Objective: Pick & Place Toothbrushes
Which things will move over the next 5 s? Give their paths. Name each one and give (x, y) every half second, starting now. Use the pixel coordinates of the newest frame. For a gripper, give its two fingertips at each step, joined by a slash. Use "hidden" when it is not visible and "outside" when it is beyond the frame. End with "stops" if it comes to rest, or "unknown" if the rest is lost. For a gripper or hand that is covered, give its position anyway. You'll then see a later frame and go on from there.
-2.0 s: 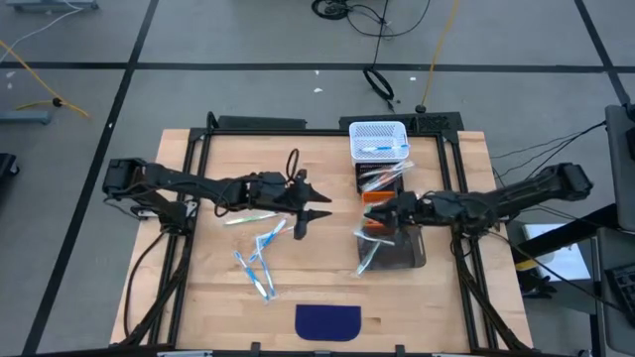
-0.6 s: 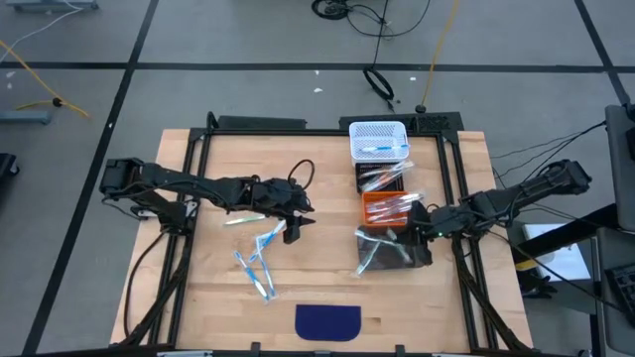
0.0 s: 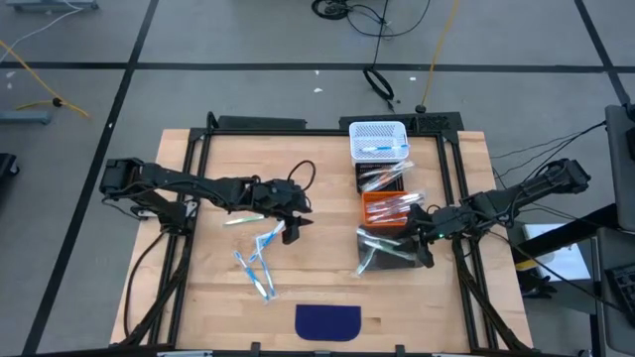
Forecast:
green wrapped toothbrush: (253, 218) (253, 218) (253, 218) (253, 218) (254, 219) (255, 219) (264, 216) (295, 204) (326, 198) (351, 198) (358, 203)
robot's left gripper: (312, 212)/(313, 222) (295, 213)/(298, 223) (266, 206)/(270, 215) (255, 207)/(259, 216) (251, 211)/(255, 220) (253, 217)/(255, 222) (259, 215)/(259, 216) (301, 205)/(301, 205) (333, 196)/(333, 197) (351, 198)/(351, 198) (360, 202)/(360, 202)
robot's right gripper: (395, 249)/(394, 239) (391, 249)/(389, 238) (390, 248)/(387, 238) (390, 248)/(388, 238) (390, 248)/(387, 238) (389, 249)/(387, 239) (387, 250)/(384, 240) (385, 245)/(382, 235) (382, 229)/(381, 218) (378, 217)/(378, 206) (370, 212)/(371, 201)

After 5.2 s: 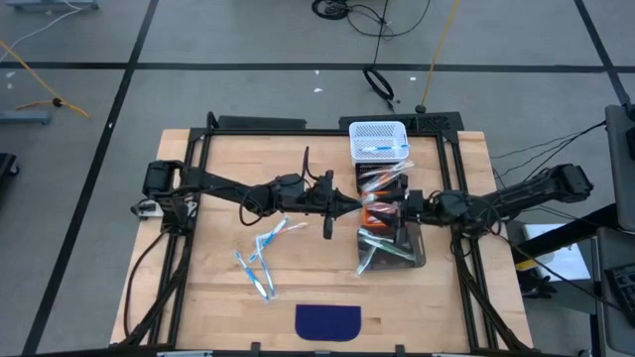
green wrapped toothbrush: (361, 204) (361, 204) (364, 205) (374, 211) (387, 227) (400, 242) (395, 244) (391, 246) stops
robot's left gripper: (362, 205)/(362, 205) (362, 205)/(362, 205) (361, 204)/(362, 204) (358, 205)/(357, 215) (341, 211)/(341, 221) (333, 216)/(333, 225) (325, 219)/(326, 228) (322, 220)/(323, 229) (302, 220)/(305, 228) (277, 217)/(282, 225) (274, 220)/(280, 227)
robot's right gripper: (368, 210)/(368, 199) (363, 205)/(364, 195) (363, 201)/(363, 200) (373, 207)/(373, 207) (392, 222)/(392, 222) (397, 235)/(397, 235) (394, 244)/(394, 242) (392, 249)/(391, 240) (388, 249)/(386, 239) stops

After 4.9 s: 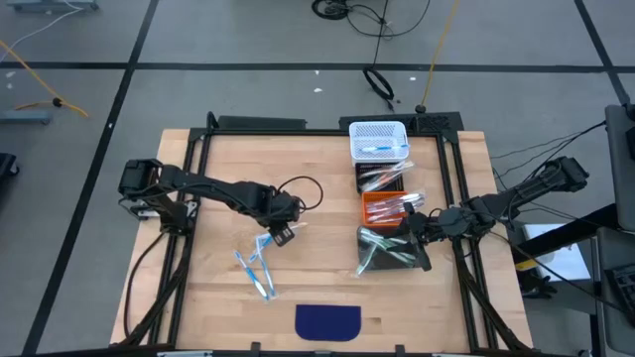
blue wrapped toothbrush: (268, 240) (268, 240) (274, 237) (281, 233) (289, 229) (322, 219) (340, 215) (343, 209) stops
robot's left gripper: (274, 219)/(280, 227) (271, 223)/(277, 230) (271, 225)/(278, 234) (276, 232)/(277, 233) (299, 224)/(299, 224) (333, 213)/(333, 213) (346, 210)/(346, 211) (348, 205)/(348, 206) stops
robot's right gripper: (388, 249)/(385, 239) (388, 249)/(385, 239) (388, 249)/(385, 239) (388, 249)/(385, 239) (386, 249)/(383, 239) (377, 235)/(375, 224) (362, 217)/(362, 207) (351, 214)/(350, 204) (349, 214)/(348, 204) (349, 219)/(348, 209) (351, 206)/(351, 196)

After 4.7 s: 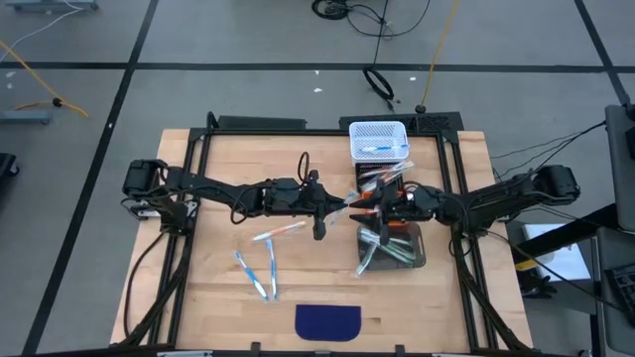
blue wrapped toothbrush: (343, 208) (343, 207) (343, 206) (343, 206) (350, 189) (365, 156) (373, 142) stops
robot's left gripper: (347, 203)/(347, 204) (347, 204)/(347, 205) (348, 204)/(348, 205) (348, 204)/(348, 206) (341, 192)/(343, 200) (337, 195)/(338, 203) stops
robot's right gripper: (350, 215)/(349, 206) (351, 202)/(351, 193) (348, 201)/(348, 194) (342, 201)/(342, 200) (346, 191)/(346, 190) (362, 149)/(362, 148) (377, 122)/(377, 122) (376, 118)/(376, 118) (373, 119)/(378, 117) (377, 115)/(388, 111) (383, 120)/(394, 115)

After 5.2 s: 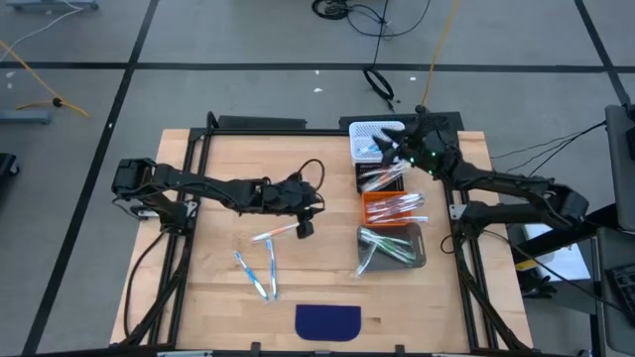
orange wrapped toothbrush: (279, 231) (279, 231) (279, 231) (279, 231) (278, 231) (278, 231) (298, 221) (323, 209) (336, 199) (344, 197) (344, 195)
robot's left gripper: (323, 202)/(325, 209) (294, 220)/(296, 227) (284, 223)/(286, 230) (277, 230)/(279, 236) (277, 228)/(279, 235) (277, 231)/(277, 232) (289, 228)/(289, 228) (322, 211)/(322, 211) (335, 200)/(335, 200) (344, 200)/(344, 200) (344, 197)/(344, 198)
robot's right gripper: (374, 134)/(382, 128) (357, 173)/(360, 163) (354, 197)/(354, 185) (354, 198)/(354, 186) (354, 198)/(354, 186) (354, 199)/(354, 187) (354, 199)/(354, 187) (354, 199)/(354, 188) (354, 199)/(354, 187) (353, 190)/(353, 178) (352, 186)/(352, 185)

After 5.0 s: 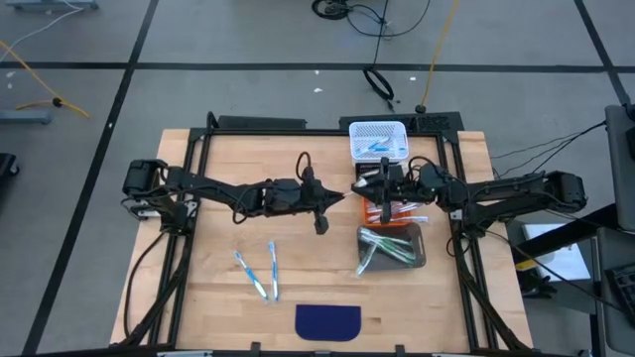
orange wrapped toothbrush: (344, 195) (347, 190) (359, 178) (371, 167) (374, 173) (377, 178) stops
robot's left gripper: (344, 197)/(344, 198) (339, 192)/(341, 199) (335, 193)/(338, 202) (335, 193)/(338, 202) (335, 193)/(338, 202) (335, 193)/(338, 202) (335, 193)/(338, 202) (312, 210)/(315, 217) (286, 233)/(292, 239) (270, 247)/(276, 253) (266, 250)/(273, 254)
robot's right gripper: (352, 186)/(352, 185) (352, 184)/(352, 183) (366, 166)/(367, 165) (377, 155)/(377, 155) (379, 163)/(379, 162) (381, 166)/(383, 162) (383, 160)/(392, 153) (377, 181)/(379, 172) (374, 198)/(374, 187) (374, 209)/(373, 197) (375, 213)/(372, 200)

